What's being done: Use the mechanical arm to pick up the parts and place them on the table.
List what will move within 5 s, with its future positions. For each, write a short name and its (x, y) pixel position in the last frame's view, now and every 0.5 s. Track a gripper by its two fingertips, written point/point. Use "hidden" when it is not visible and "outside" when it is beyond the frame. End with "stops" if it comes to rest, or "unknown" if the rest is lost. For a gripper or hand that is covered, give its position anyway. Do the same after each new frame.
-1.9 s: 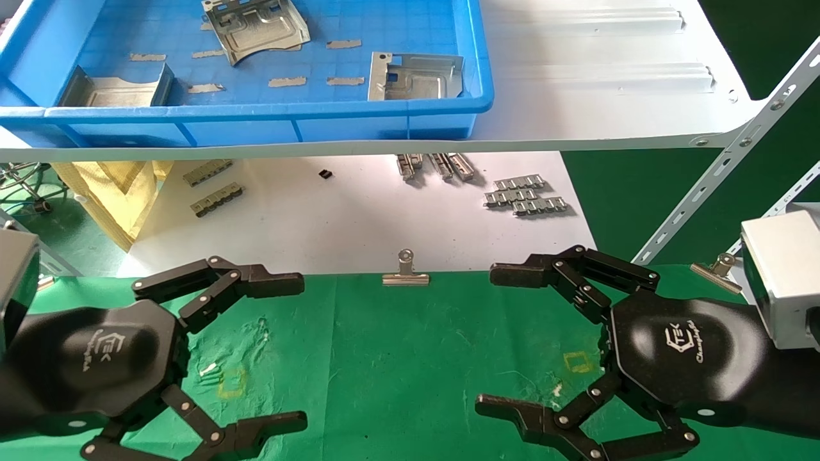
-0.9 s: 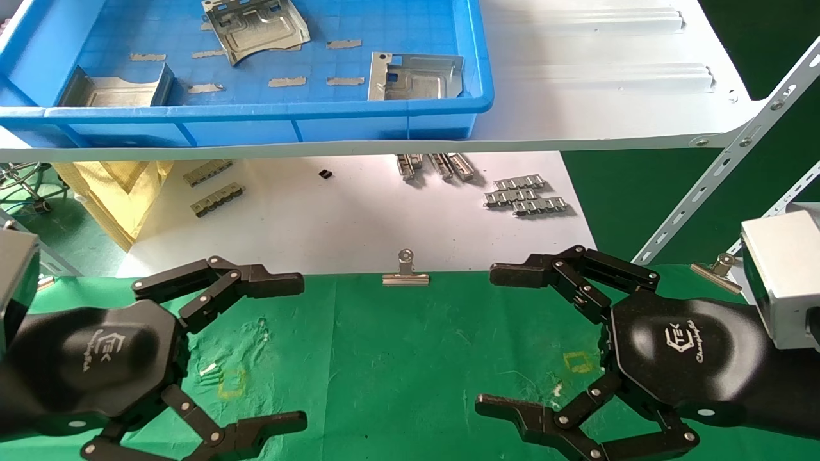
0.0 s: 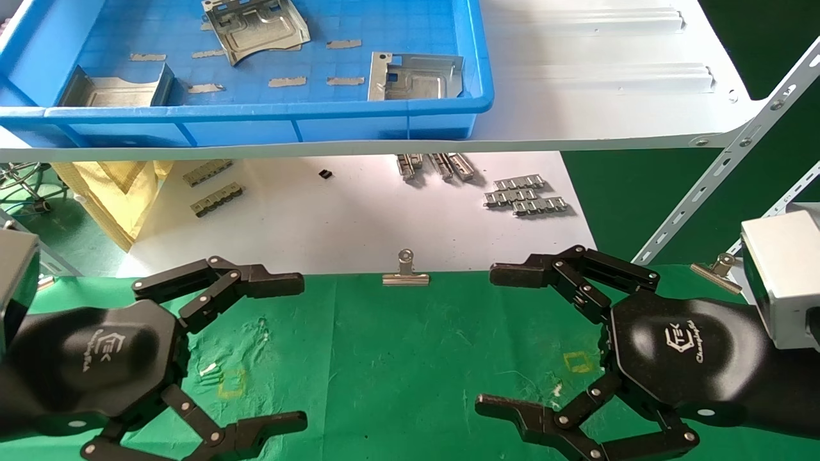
left gripper: (302, 283)/(305, 420) (302, 283)/(305, 420) (302, 283)/(305, 420) (302, 283)/(305, 420) (301, 258)/(306, 394) (294, 130)/(311, 261) (290, 54)/(314, 182) outside (275, 3)/(266, 26) (271, 4)/(262, 23) (247, 5)/(245, 11)
right gripper: (491, 274)/(477, 405) (491, 274)/(477, 405) (488, 275)/(474, 402) (475, 292)/(465, 376) (465, 308)/(458, 352) (463, 318)/(460, 341) (461, 324)/(461, 334) (461, 324)/(461, 334) (461, 324)/(461, 334) (462, 321)/(460, 338) (467, 304)/(459, 357)

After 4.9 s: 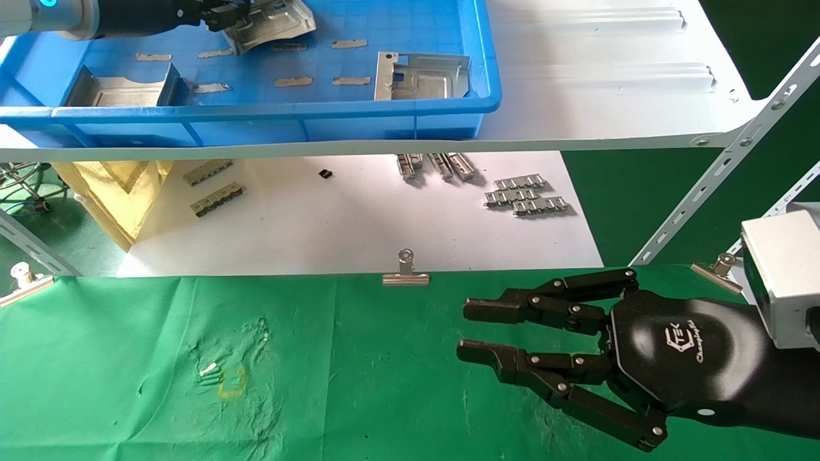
silver metal bracket: (265, 17) (249, 1) (259, 7) (269, 12) (254, 116) (223, 286) (241, 339) (236, 355) stops
left gripper: (250, 6)/(247, 14) (237, 0)/(234, 0) (251, 0)/(249, 4) (265, 0)/(263, 7) (255, 93)/(254, 102) (230, 248)/(229, 257) (242, 303)/(240, 311) (233, 317)/(229, 328) (216, 277)/(225, 309) (205, 234)/(227, 289) (216, 233)/(239, 302)
right gripper: (464, 309)/(457, 351) (478, 286)/(464, 383) (483, 281)/(469, 392) (489, 276)/(475, 401) stops

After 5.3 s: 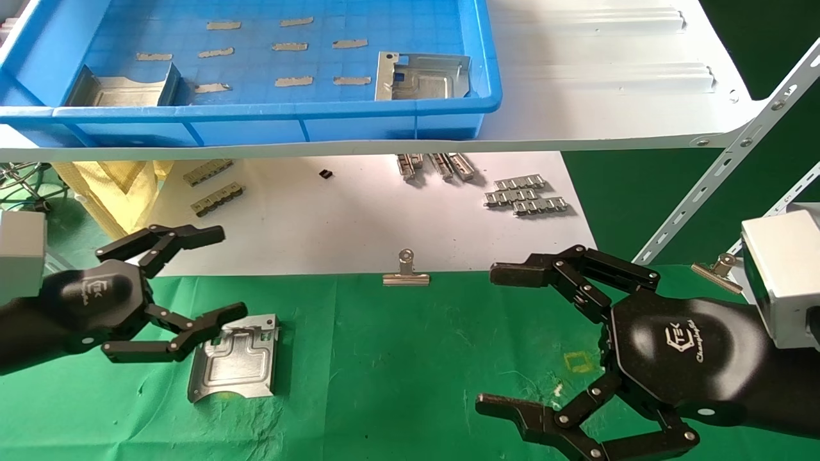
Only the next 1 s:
left gripper: (223, 233)/(246, 310) (258, 242)/(273, 336) (283, 259)/(291, 373)

